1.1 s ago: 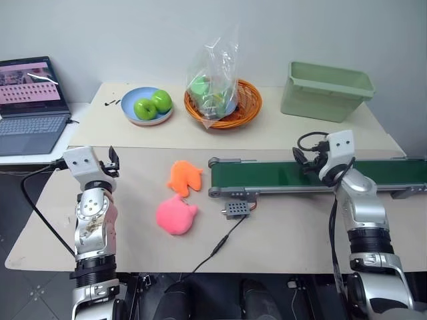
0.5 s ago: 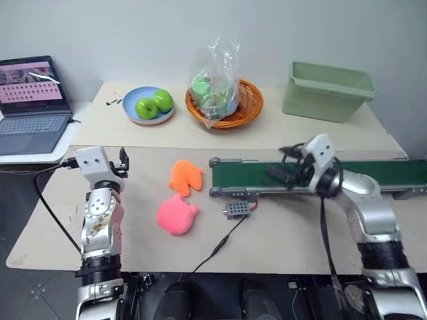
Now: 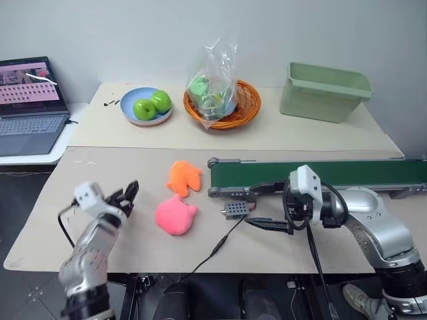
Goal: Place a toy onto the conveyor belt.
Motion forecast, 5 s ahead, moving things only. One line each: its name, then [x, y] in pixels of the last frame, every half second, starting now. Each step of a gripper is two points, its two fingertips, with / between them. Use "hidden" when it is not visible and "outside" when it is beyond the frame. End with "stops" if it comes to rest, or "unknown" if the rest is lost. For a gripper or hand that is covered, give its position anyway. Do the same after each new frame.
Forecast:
pink plush toy: [175, 216] [180, 214] [181, 214] [180, 215] [181, 178] [218, 164] [224, 172] [230, 172] [236, 171] [271, 171] [305, 171]
left gripper: [137, 181]/[131, 202] [162, 208]/[154, 227] [178, 212]/[171, 227] [178, 213]/[173, 222] [180, 178]/[177, 185] [216, 162]/[211, 169] [223, 171]/[218, 172] [222, 166]/[217, 171] [220, 159]/[216, 171] [210, 166]/[213, 181] [201, 173]/[209, 192]
right gripper: [249, 189]/[244, 219] [255, 190]/[248, 218] [259, 188]/[251, 217] [262, 187]/[252, 215] [262, 188]/[252, 214] [260, 186]/[250, 212] [264, 185]/[253, 211] [262, 184]/[252, 210] [261, 183]/[250, 209] [263, 183]/[252, 208] [265, 183]/[254, 207]

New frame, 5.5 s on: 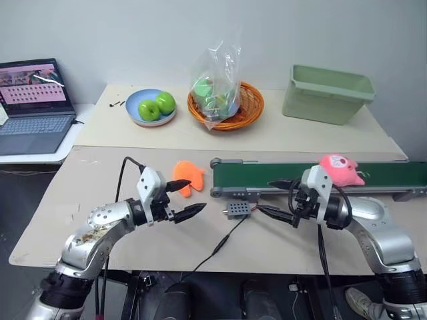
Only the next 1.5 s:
pink plush toy: [340, 171] [373, 170] [404, 169] [421, 168]
left gripper: [191, 181]/[206, 204] [194, 176]/[208, 200] [197, 173]/[211, 196] [199, 169]/[213, 193]

